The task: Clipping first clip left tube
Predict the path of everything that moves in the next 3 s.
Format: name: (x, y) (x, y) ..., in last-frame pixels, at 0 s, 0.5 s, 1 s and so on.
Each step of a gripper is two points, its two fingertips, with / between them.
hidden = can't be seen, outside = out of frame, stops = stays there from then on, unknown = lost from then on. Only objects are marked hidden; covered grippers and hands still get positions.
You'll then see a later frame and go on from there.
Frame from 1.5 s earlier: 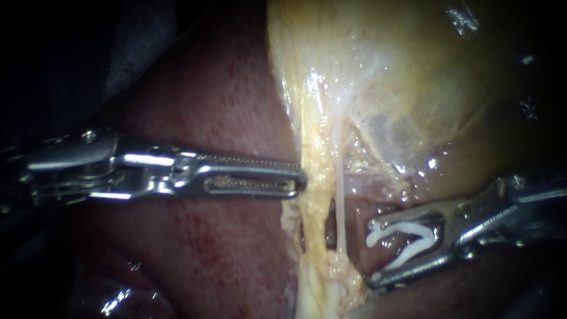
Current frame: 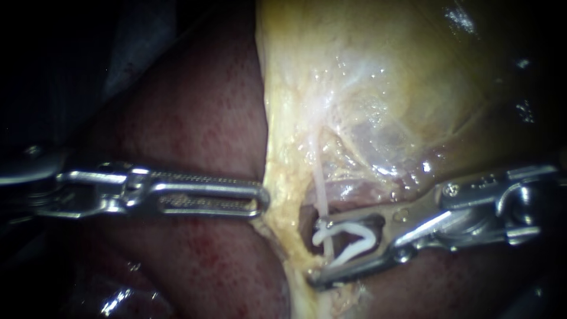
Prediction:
white surgical clip: (346, 243) (333, 240) (315, 246) (301, 255) (288, 262) (284, 268) (285, 272)
right gripper: (317, 224)/(309, 280) (305, 222)/(296, 276) (290, 229)/(283, 284) (276, 238)/(269, 291) (263, 250)/(255, 293) (261, 262)/(257, 293) (261, 271)/(260, 287)

